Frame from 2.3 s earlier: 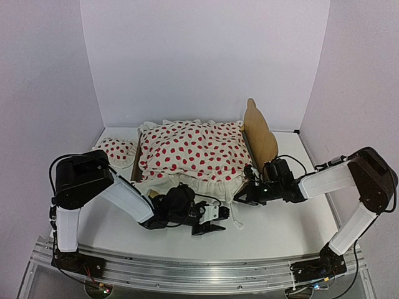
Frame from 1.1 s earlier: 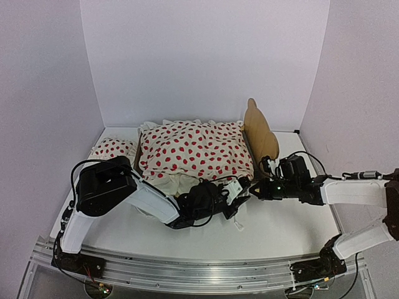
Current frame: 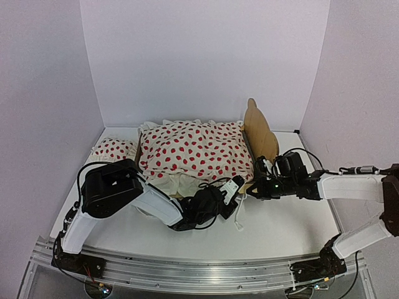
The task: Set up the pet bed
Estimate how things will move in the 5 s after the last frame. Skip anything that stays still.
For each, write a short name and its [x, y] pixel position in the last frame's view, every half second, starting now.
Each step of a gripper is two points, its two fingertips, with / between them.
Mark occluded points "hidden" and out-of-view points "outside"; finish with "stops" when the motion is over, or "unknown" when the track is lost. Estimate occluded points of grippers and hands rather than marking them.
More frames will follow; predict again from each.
robot's left gripper: [236, 193]/[236, 194] [237, 194]/[237, 194] [244, 194]/[244, 194] [241, 196]/[241, 196] [239, 192]/[240, 197] [231, 195]/[232, 206] [230, 191]/[230, 201] [236, 190]/[236, 195] [233, 191]/[233, 192] [233, 189]/[233, 190] [233, 188]/[233, 188]
robot's right gripper: [248, 191]/[248, 191] [248, 191]/[248, 191] [245, 190]/[245, 190] [237, 191]/[237, 191] [235, 191]/[235, 191] [234, 193]/[234, 193] [234, 193]/[234, 193] [235, 193]/[235, 193] [235, 192]/[236, 193] [242, 212]/[251, 212] [233, 215]/[245, 210]

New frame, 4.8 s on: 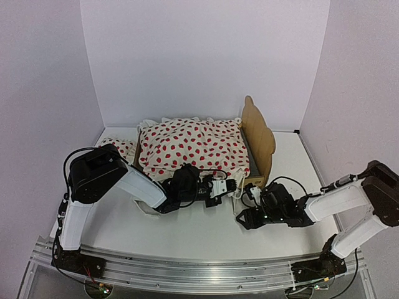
strawberry-print ruffled mattress cushion: [191, 156] [191, 156] [191, 156] [194, 158] [196, 160] [197, 160] [197, 160] [197, 160] [196, 160] [198, 158] [199, 161]
robot's left gripper: [233, 189]/[233, 189] [233, 187]/[233, 187] [232, 187]/[232, 187] [228, 210]/[228, 210] [228, 210]/[228, 210] [230, 208]/[229, 221] [227, 201]/[225, 220] [181, 163]/[188, 180] [155, 189]/[157, 195] [157, 189]/[157, 189] [158, 191]/[159, 197]
robot's right gripper: [237, 218]/[250, 214] [241, 214]/[241, 214] [277, 190]/[278, 190] [273, 171]/[273, 171] [278, 162]/[278, 162] [277, 188]/[278, 188] [276, 205]/[289, 209] [245, 194]/[256, 198] [243, 193]/[243, 193] [261, 169]/[261, 169] [262, 180]/[267, 181]

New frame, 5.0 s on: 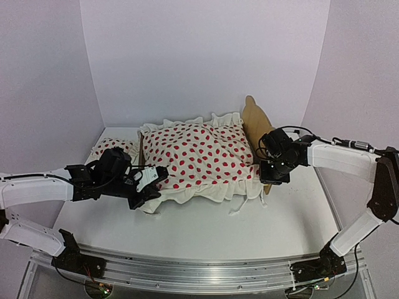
strawberry-print ruffled mattress cushion: [199, 161] [199, 161] [199, 161] [200, 161] [204, 156] [207, 154] [209, 153] [205, 154] [199, 151] [199, 152] [200, 155]
wooden pet bed frame with scalloped headboard: [209, 153] [210, 153] [210, 153] [210, 152] [213, 151] [216, 150] [216, 148] [214, 150] [206, 145] [207, 146] [209, 148]
robot's left gripper: [158, 191]/[159, 196] [152, 184]/[156, 203] [154, 188]/[157, 205] [158, 189]/[160, 201] [163, 190]/[163, 191] [169, 177]/[170, 178] [172, 177]/[172, 178] [168, 182]/[168, 183] [164, 182]/[165, 184] [162, 166]/[165, 179] [148, 197]/[143, 211]
robot's right gripper: [262, 181]/[266, 181] [265, 177]/[275, 178] [255, 183]/[266, 183] [231, 195]/[242, 192] [194, 217]/[204, 208] [163, 208]/[174, 198] [161, 193]/[167, 190] [171, 203]/[171, 203] [169, 212]/[169, 211] [177, 219]/[177, 218] [177, 219]/[177, 218]

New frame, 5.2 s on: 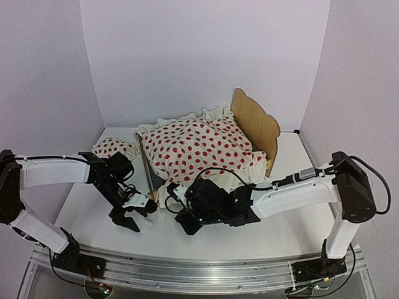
robot's left gripper: [146, 216]/[139, 230] [153, 213]/[147, 226] [152, 212]/[152, 212] [178, 152]/[178, 152] [178, 138]/[178, 138] [179, 186]/[168, 213] [167, 168]/[168, 185] [165, 173]/[165, 173] [150, 164]/[150, 164] [165, 161]/[164, 178] [181, 190]/[173, 210]
robot's right gripper: [177, 219]/[178, 219] [180, 223]/[181, 222] [183, 227]/[183, 226] [189, 230]/[189, 229] [191, 238]/[191, 238] [193, 236]/[194, 236] [193, 236]/[194, 236] [194, 236]/[194, 236] [191, 238]/[191, 237] [192, 241]/[193, 241] [193, 241]/[193, 241]

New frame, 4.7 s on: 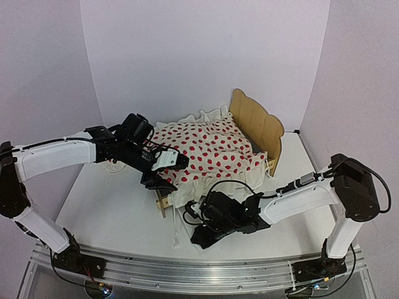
robot's left gripper: [180, 170]/[176, 190] [183, 192]/[177, 207] [188, 186]/[188, 186] [179, 161]/[179, 161] [174, 164]/[175, 177] [170, 213]/[165, 230] [181, 216]/[177, 231] [182, 225]/[180, 230] [181, 216]/[181, 216] [169, 218]/[169, 218] [163, 214]/[163, 214]
robot's right gripper: [192, 241]/[193, 241] [193, 241]/[193, 241] [193, 241]/[194, 241] [194, 241]/[194, 241] [192, 239]/[193, 239] [183, 232]/[183, 232] [182, 233]/[182, 233] [180, 233]/[181, 233] [185, 223]/[191, 222] [182, 213]/[189, 211] [173, 212]/[180, 210]

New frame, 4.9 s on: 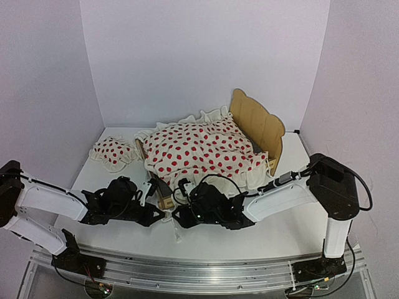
robot's left gripper: [163, 215]/[163, 215] [161, 214]/[161, 214] [158, 210]/[158, 210] [162, 209]/[162, 209] [168, 210]/[168, 210] [170, 207]/[170, 207] [171, 205]/[171, 205] [166, 201]/[166, 201] [174, 210]/[174, 210] [178, 214]/[178, 214] [178, 213]/[178, 213]
robot's right gripper: [173, 214]/[181, 212] [175, 206]/[179, 205] [181, 210]/[181, 209] [177, 213]/[177, 213] [178, 217]/[178, 217] [180, 218]/[180, 218] [182, 217]/[183, 217] [183, 217]/[183, 217] [174, 217]/[177, 215] [184, 223]/[192, 219] [200, 223]/[207, 217]

